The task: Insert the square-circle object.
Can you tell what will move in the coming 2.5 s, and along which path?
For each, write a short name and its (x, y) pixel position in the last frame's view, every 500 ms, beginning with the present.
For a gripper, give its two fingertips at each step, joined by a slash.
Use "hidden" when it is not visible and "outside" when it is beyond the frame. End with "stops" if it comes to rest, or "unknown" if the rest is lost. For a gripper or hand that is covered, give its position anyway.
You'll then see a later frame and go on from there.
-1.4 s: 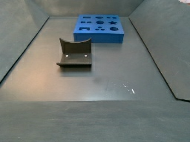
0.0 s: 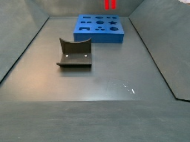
red two-pronged square-circle peg: (110, 2) (111, 7) (113, 8) (112, 9) (114, 10) (115, 12)
robot gripper: outside (105, 4)/(118, 4) (107, 6)/(120, 6) (106, 6)/(119, 6) (108, 9)/(121, 9) (109, 11)/(122, 12)

